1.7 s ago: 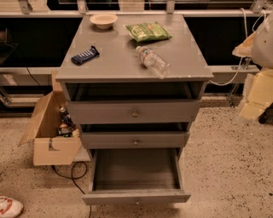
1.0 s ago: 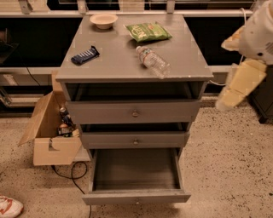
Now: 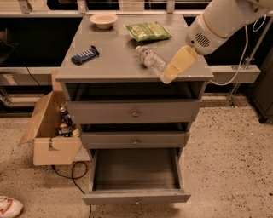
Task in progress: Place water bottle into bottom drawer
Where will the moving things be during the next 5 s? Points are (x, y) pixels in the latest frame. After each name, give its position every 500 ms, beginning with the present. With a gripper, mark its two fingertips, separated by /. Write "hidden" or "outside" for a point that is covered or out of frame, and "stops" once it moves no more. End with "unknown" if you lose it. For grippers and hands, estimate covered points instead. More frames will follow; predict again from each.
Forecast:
clear plastic water bottle: (153, 62) (153, 62) (153, 62) (153, 62) (153, 62) (153, 62) (153, 62) (154, 62) (152, 63) (151, 65) (151, 67)
robot gripper with yellow fingers: (165, 80)/(188, 41) (156, 74)/(179, 38) (152, 70)/(174, 38) (150, 69)/(170, 38) (146, 68)/(167, 40) (143, 68)/(163, 42) (139, 68)/(158, 43) (138, 68)/(154, 47) (141, 69)/(151, 52) (144, 70)/(150, 56) (147, 73)/(153, 58)

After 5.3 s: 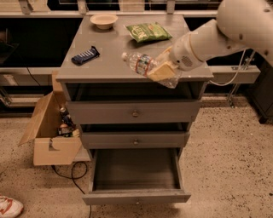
clear plastic water bottle: (152, 69) (151, 87) (148, 98) (142, 128) (137, 152) (135, 155) (134, 156) (132, 161) (130, 166) (126, 170) (125, 171)
robot gripper with yellow fingers: (149, 77)/(155, 61) (150, 93)/(155, 76) (148, 104)/(152, 87) (144, 135)/(145, 119) (138, 158)/(140, 143) (135, 160)/(138, 146) (134, 161)/(137, 147) (132, 166)/(135, 153) (130, 172)/(132, 159) (126, 175)/(129, 163) (125, 176)/(128, 165)

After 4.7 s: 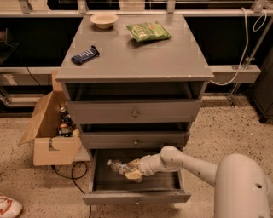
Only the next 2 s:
clear plastic water bottle: (125, 171) (125, 171) (125, 173) (125, 177) (127, 186)
robot gripper with yellow fingers: (125, 175)/(128, 164) (125, 176)/(128, 165) (124, 178)/(128, 167) (125, 181)/(131, 167) (131, 185)/(142, 162)

